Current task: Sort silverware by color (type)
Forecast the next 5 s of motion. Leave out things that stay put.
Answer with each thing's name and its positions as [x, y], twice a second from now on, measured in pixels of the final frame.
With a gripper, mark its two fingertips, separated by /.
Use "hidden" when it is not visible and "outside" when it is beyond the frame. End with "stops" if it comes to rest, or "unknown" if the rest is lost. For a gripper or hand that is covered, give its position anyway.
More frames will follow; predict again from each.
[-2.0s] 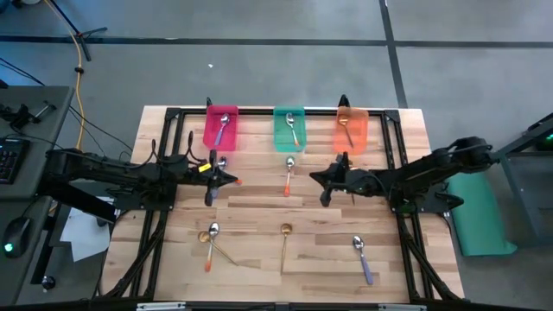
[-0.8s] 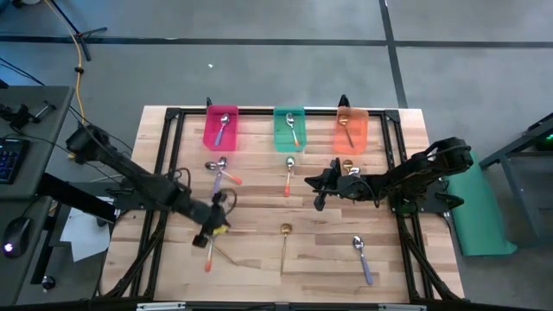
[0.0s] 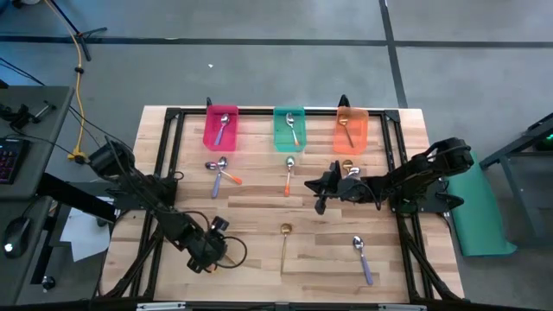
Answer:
gold spoon: [219, 249] [219, 249] [219, 249] [223, 245] [234, 225] [242, 210] [244, 208] [246, 207] [246, 206] [246, 206] [261, 194]
robot's left gripper: [223, 246]/[220, 252] [219, 246]/[218, 248] [217, 249]/[217, 249] [223, 244]/[222, 244] [237, 214]/[237, 214] [243, 208]/[243, 208] [245, 208]/[245, 209] [247, 207]/[247, 208] [249, 208]/[249, 208] [249, 207]/[248, 209] [245, 211]/[244, 214]
robot's right gripper: [304, 184]/[304, 184] [304, 184]/[304, 184] [304, 184]/[304, 184] [304, 184]/[304, 184] [286, 193]/[286, 193] [253, 210]/[255, 204] [250, 214]/[252, 207] [249, 219]/[250, 212] [250, 219]/[251, 214] [251, 215]/[251, 215] [257, 206]/[257, 206]

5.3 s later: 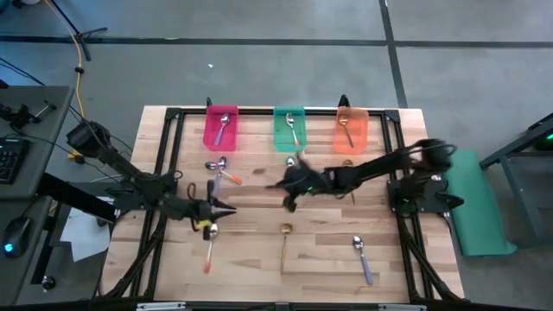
gold spoon: [271, 185] [330, 137] [346, 127] stops
robot's right gripper: [278, 183]/[278, 183] [336, 133]/[336, 133] [350, 130]/[350, 130] [354, 134]/[354, 134] [354, 134]/[355, 134] [348, 129]/[351, 128] [319, 151]/[319, 151] [319, 188]/[320, 186] [339, 189]/[341, 181] [342, 182]/[344, 175] [334, 184]/[334, 176]

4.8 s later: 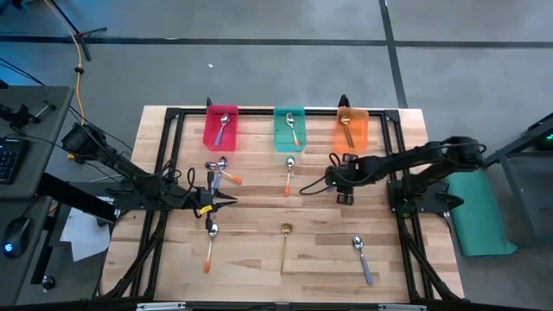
purple-handled spoon: [343, 179] [343, 179] hidden [343, 179] [344, 179] hidden hidden [309, 177] [285, 184] [272, 197] [271, 201]
robot's left gripper: [237, 200]/[237, 202] [237, 201]/[237, 202] [237, 201]/[237, 202] [237, 201]/[237, 202] [237, 201]/[237, 202] [237, 201]/[237, 202] [237, 201]/[237, 202] [237, 201]/[237, 202] [245, 193]/[245, 194] [260, 193]/[260, 199] [270, 201]/[269, 210]
robot's right gripper: [339, 184]/[340, 177] [335, 183]/[336, 175] [331, 181]/[332, 173] [343, 184]/[343, 176] [345, 183]/[345, 176] [344, 181]/[344, 179] [341, 176]/[341, 175] [311, 177]/[311, 177] [294, 179]/[294, 179] stops

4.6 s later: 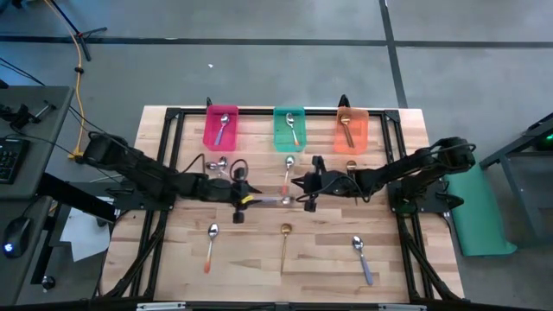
purple-handled spoon: [270, 200] [271, 201] [272, 202] [268, 202] [256, 201] [248, 190] [245, 171] [249, 169] [249, 171] stops
robot's left gripper: [262, 193]/[262, 201] [273, 203]/[272, 212] [279, 200]/[278, 207] [272, 203]/[271, 206] [262, 201]/[262, 202] [252, 186]/[252, 187] [240, 163]/[240, 163] [245, 165]/[245, 171] [243, 159]/[242, 166] [247, 164]/[246, 171] [249, 174]/[249, 176]

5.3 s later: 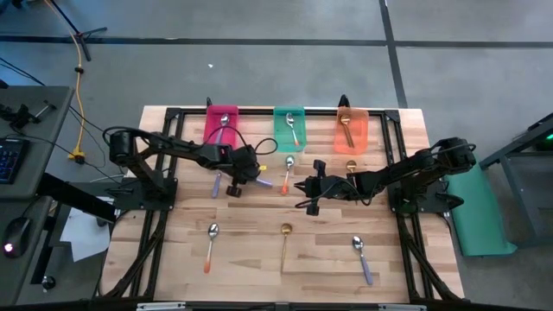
purple-handled spoon: [252, 178] [254, 179] [254, 178] [252, 171] [250, 164] [248, 152] [231, 130] [222, 120] [222, 122] [223, 124] [221, 129]
robot's left gripper: [251, 178]/[250, 179] [251, 175]/[250, 181] [248, 171]/[247, 177] [248, 175]/[248, 176] [249, 172]/[248, 172] [244, 152]/[244, 152] [226, 125]/[226, 125] [216, 123]/[216, 123] [217, 124]/[217, 124] [218, 127]/[219, 127] [217, 122]/[219, 124]

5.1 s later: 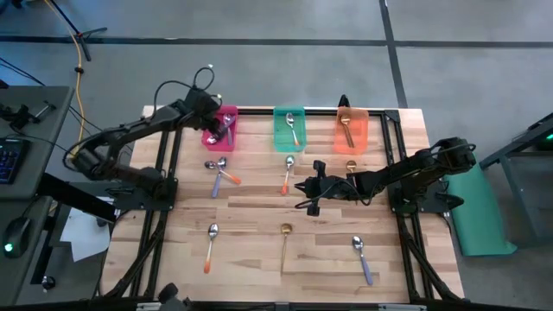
orange-handled spoon: [223, 173] [223, 173] [223, 173] [223, 173] [223, 173] [223, 173] [227, 174] [233, 175] [238, 176] stops
robot's left gripper: [220, 122]/[221, 123] [236, 152]/[236, 152] [222, 170]/[222, 170] [219, 166]/[217, 172] [217, 166]/[215, 172] [215, 167]/[214, 168] [215, 164]/[215, 164] [227, 182]/[227, 182] [235, 186]/[235, 186] stops
robot's right gripper: [294, 186]/[294, 186] [295, 186]/[295, 186] [295, 186]/[295, 186] [295, 186]/[295, 186] [295, 186]/[295, 186] [295, 186]/[295, 186] [295, 186]/[295, 186] [283, 184]/[283, 184] [262, 186]/[263, 178] [258, 186]/[258, 180] [257, 183]/[257, 182]

